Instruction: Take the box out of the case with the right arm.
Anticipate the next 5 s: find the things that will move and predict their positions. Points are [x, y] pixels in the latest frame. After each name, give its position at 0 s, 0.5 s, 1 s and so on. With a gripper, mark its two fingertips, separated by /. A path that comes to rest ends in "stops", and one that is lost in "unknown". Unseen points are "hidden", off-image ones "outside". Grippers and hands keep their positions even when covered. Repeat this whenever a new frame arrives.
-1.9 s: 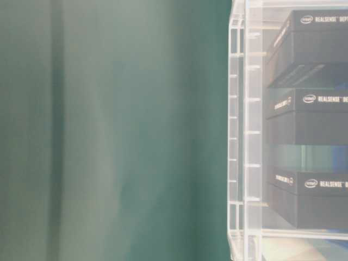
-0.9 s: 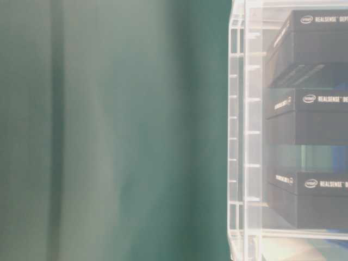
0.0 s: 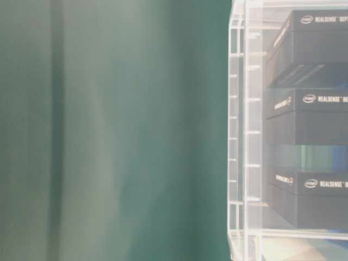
robot's right gripper: outside outside outside outside outside outside outside outside [171, 52]/outside [176, 135]/[185, 74] [179, 153]/[188, 92]

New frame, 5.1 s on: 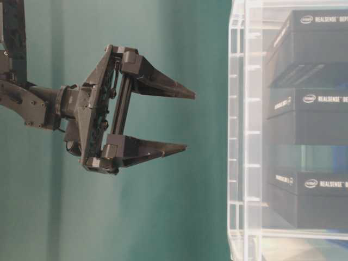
black RealSense camera box: [323, 116] [323, 116] [323, 116] [323, 116] [323, 116] [323, 116] [323, 116] [323, 116] [322, 116] [293, 116] [256, 116]
robot's right gripper: [178, 153]/[188, 92] [179, 153]/[188, 92] [179, 153]/[188, 92] [179, 153]/[188, 92] [179, 153]/[188, 92] [221, 160]/[225, 98] [267, 157]/[270, 94] [305, 159]/[307, 94] [309, 152]/[312, 103] [305, 148]/[307, 100] [216, 146]/[217, 101]

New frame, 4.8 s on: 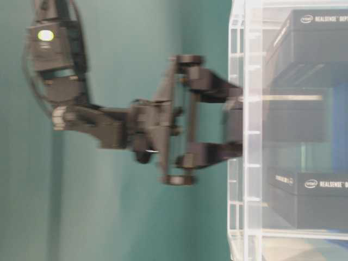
black RealSense camera box: [275, 116] [226, 117] [176, 119] [137, 120] [137, 119] [137, 119] [137, 118] [137, 117] [137, 114] [122, 108] [95, 87]
robot's right gripper: [260, 147]/[261, 101] [160, 147]/[163, 105] [134, 147]/[138, 104] [135, 142]/[138, 100] [135, 142]/[138, 99] [135, 142]/[138, 99] [135, 142]/[138, 99] [135, 142]/[138, 99] [135, 141]/[137, 98] [123, 142]/[125, 90] [98, 132]/[103, 63]

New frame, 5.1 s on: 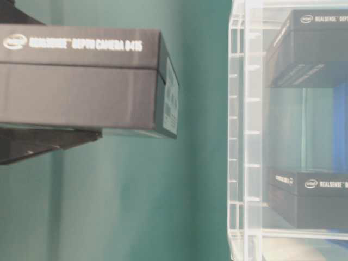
black RealSense camera box: [89, 83] [87, 74] [122, 74] [282, 79] [347, 76] hidden hidden hidden hidden hidden hidden
robot's right gripper: [93, 129]/[99, 58] [92, 122]/[96, 49] [104, 124]/[107, 50] [246, 131]/[244, 47] outside outside outside [292, 125]/[300, 4] [196, 111]/[201, 5] [186, 55]/outside outside

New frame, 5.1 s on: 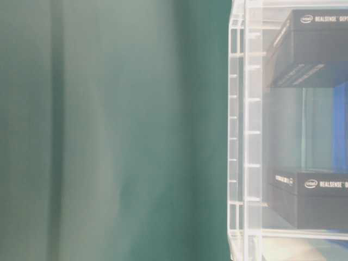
robot's right gripper: outside outside outside outside outside outside [186, 60]/[194, 1] [187, 167]/[199, 107] [194, 217]/[209, 155] [202, 222]/[216, 156] [204, 222]/[217, 156]

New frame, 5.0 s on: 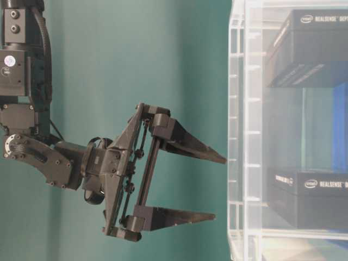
black RealSense camera box: [324, 197] [324, 197] [324, 197] [324, 197] [324, 197] [324, 197] [324, 198] [317, 195] [311, 192] [289, 188] [231, 187]
robot's right gripper: [204, 222]/[217, 156] [204, 222]/[217, 156] [203, 222]/[217, 157] [204, 222]/[217, 156] [245, 224]/[253, 158] [294, 231]/[302, 164] [301, 231]/[310, 165] [304, 221]/[311, 169] [303, 220]/[309, 169] [267, 212]/[272, 163] [184, 207]/[191, 160]

